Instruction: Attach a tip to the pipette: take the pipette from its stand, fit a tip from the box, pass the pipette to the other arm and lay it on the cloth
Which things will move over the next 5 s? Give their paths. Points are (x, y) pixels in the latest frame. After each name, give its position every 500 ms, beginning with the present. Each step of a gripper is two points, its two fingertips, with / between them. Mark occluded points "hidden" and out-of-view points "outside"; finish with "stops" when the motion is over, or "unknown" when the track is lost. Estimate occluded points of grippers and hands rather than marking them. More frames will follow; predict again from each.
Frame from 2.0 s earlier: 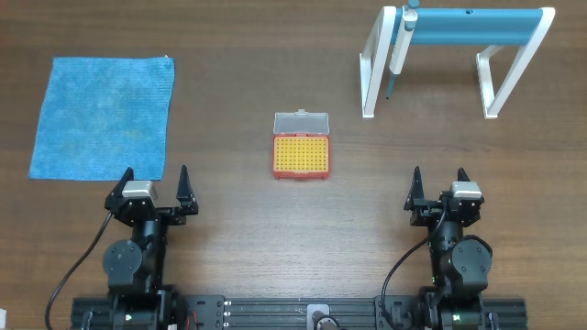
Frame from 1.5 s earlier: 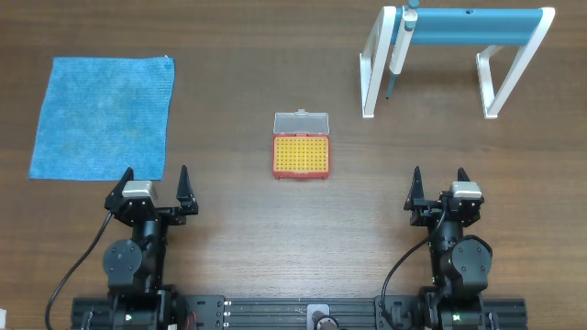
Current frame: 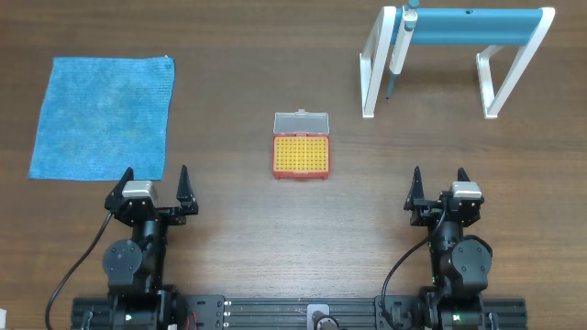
robot's right gripper: (420, 169)/(458, 171) (420, 168)/(458, 170) (418, 124)/(457, 124) (403, 80)/(440, 78) (395, 63)/(431, 62) (394, 57)/(429, 56) (394, 58)/(429, 57) (394, 54)/(429, 54) (392, 53)/(427, 52) (393, 50)/(427, 49) (401, 50)/(406, 50)

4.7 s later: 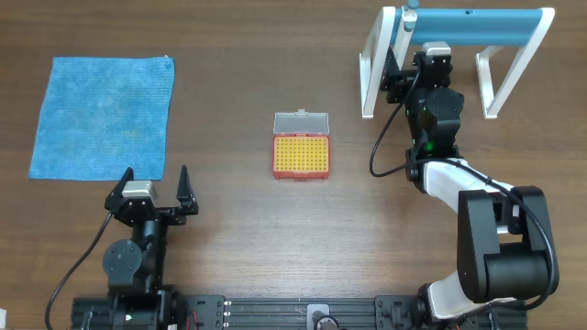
white and blue pipette: (402, 47) (407, 46) (411, 43) (387, 58) (353, 80) (311, 107) (298, 116) stops
robot's right gripper: (392, 50)/(424, 49) (401, 50)/(406, 50) (404, 46)/(409, 46) (388, 48)/(394, 47) (322, 103)/(327, 99) (296, 113)/(299, 110) (290, 117)/(294, 114) stops

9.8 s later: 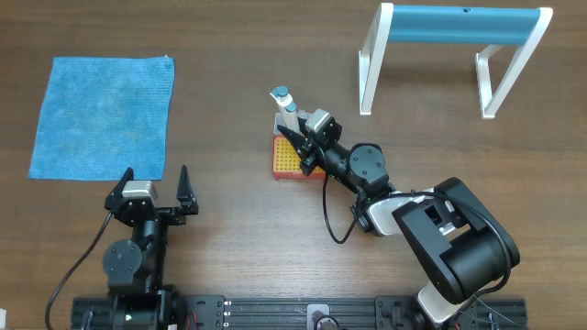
white and blue pipette: (292, 120) (292, 121) (293, 124) (300, 130) (308, 136) (316, 145) (322, 161) (346, 149) (354, 142) (356, 142) (346, 146)
yellow pipette tip: hidden hidden hidden hidden hidden hidden (337, 211) (337, 216) (328, 214) (325, 214) (318, 222)
robot's left gripper: (134, 169)/(183, 167) (134, 169)/(183, 167) (134, 168)/(183, 167) (134, 169)/(183, 167) (134, 169)/(183, 167) (134, 168)/(183, 167) (134, 168)/(183, 167) (135, 169)/(183, 167) (192, 176)/(205, 172) (199, 176)/(197, 168) (222, 155)/(223, 147)
robot's right gripper: (284, 124)/(287, 120) (284, 124)/(287, 121) (287, 129)/(290, 126) (290, 126)/(293, 122) (295, 113)/(299, 108) (307, 151)/(310, 147) (314, 171)/(318, 167) (338, 151)/(342, 149) (341, 148)/(345, 148) (341, 148)/(345, 148) (330, 155)/(333, 154)

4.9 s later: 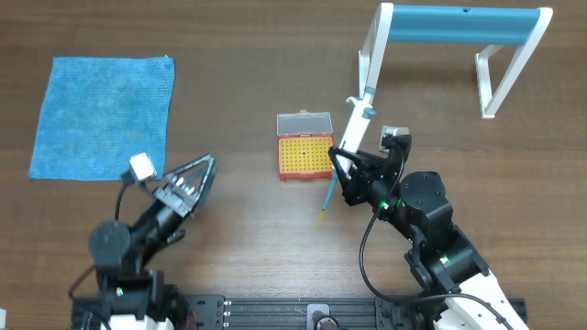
white and blue pipette: (351, 143) (327, 159) (319, 165) (317, 169) (317, 168) (315, 166) (314, 165) (283, 157) (234, 146) (185, 135) (162, 138)
yellow pipette tip: (320, 218) (311, 237) (309, 246) (309, 251) (310, 249) (306, 249) (302, 249) (280, 241) (246, 229) (211, 217) (187, 220)
robot's left gripper: (215, 165)/(213, 157) (283, 124)/(285, 122) (333, 124)/(332, 135) (342, 133)/(340, 141) (341, 139)/(340, 143) (330, 133)/(329, 137) (327, 137)/(327, 139) (310, 122)/(309, 123) (239, 111)/(240, 107) (166, 106)/(172, 102) (161, 126)/(167, 122)
robot's right gripper: (335, 151)/(338, 151) (312, 166)/(315, 165) (305, 175)/(308, 173) (304, 178)/(306, 176) (305, 177)/(307, 175) (300, 173)/(302, 171) (299, 172)/(301, 170) (306, 177)/(321, 168) (339, 180)/(344, 154) (335, 174)/(343, 161) (362, 162)/(392, 164)

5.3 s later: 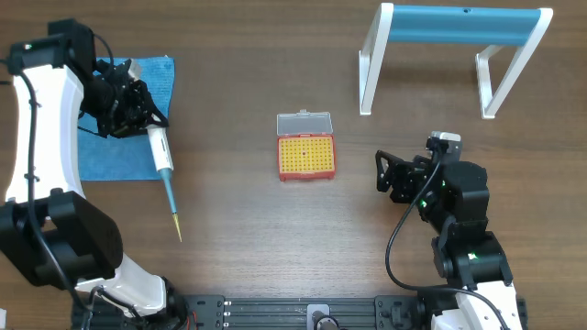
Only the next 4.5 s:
white and blue pipette: (160, 146) (131, 134) (75, 87) (96, 99) (90, 106) (99, 117) (97, 122) stops
yellow pipette tip: (177, 227) (150, 212) hidden hidden hidden hidden hidden hidden (85, 186) (85, 186)
robot's left gripper: (157, 127)/(164, 124) (128, 115)/(135, 112) (72, 66)/(80, 65) (98, 80)/(105, 80) (88, 88)/(95, 88) (101, 100)/(108, 100) (90, 109)/(125, 107) (54, 78)/(100, 75) (44, 131)/(101, 123) (105, 257)/(159, 250)
robot's right gripper: (382, 153)/(416, 159) (384, 151)/(418, 159) (384, 151)/(418, 159) (385, 151)/(418, 159) (385, 150)/(418, 160) (385, 150)/(418, 160) (385, 150)/(418, 160) (387, 135)/(420, 143) (390, 132)/(427, 134) (406, 170)/(447, 167)

